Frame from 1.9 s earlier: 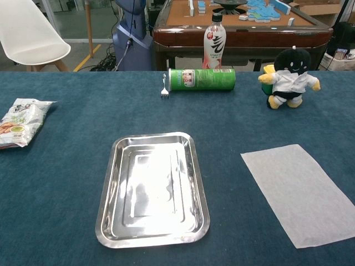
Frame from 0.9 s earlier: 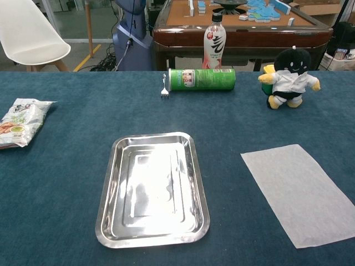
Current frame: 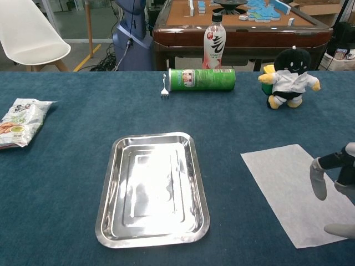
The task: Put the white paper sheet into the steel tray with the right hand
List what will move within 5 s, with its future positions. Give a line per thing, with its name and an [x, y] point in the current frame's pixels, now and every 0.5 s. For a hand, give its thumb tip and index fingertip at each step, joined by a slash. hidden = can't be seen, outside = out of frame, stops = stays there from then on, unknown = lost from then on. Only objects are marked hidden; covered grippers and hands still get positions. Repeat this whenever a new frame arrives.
white paper sheet: [302, 193] [302, 193] [302, 193] [302, 193] [302, 193] [301, 191] [299, 182] [298, 176] [296, 172] [290, 171] [289, 163]
five-fingered robot hand: [326, 228]/[322, 198] [317, 243]/[304, 208] [316, 248]/[296, 210] [313, 252]/[291, 212] [309, 252]/[288, 212] [307, 246]/[288, 206] [302, 230]/[288, 202] [300, 217]/[288, 201] [299, 207]/[291, 199] [295, 192]/[292, 188] [287, 162]/[285, 158]

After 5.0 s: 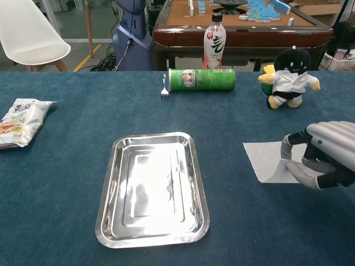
white paper sheet: [290, 164] [285, 152] [264, 132] [229, 116] [194, 121] [170, 139] [161, 150] [159, 158] [161, 161] [157, 163] [152, 172]
five-fingered robot hand: [288, 165]/[286, 160] [268, 132]/[267, 127] [240, 107]/[239, 102] [203, 93]/[203, 88] [165, 101]/[165, 96] [140, 121]/[140, 116] [131, 134]/[131, 129] [131, 142]/[131, 137] [136, 141]/[136, 137] [138, 159]/[131, 131] [138, 175]/[123, 118]

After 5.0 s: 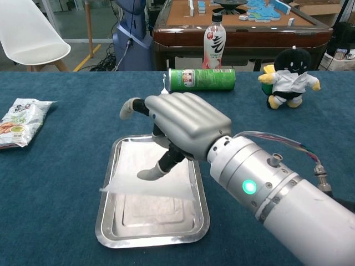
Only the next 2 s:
white paper sheet: [151, 172] [151, 187] stops
five-fingered robot hand: [138, 175]/[123, 117] [145, 165]/[128, 103] [211, 141]/[217, 114] [316, 148]/[315, 121] outside

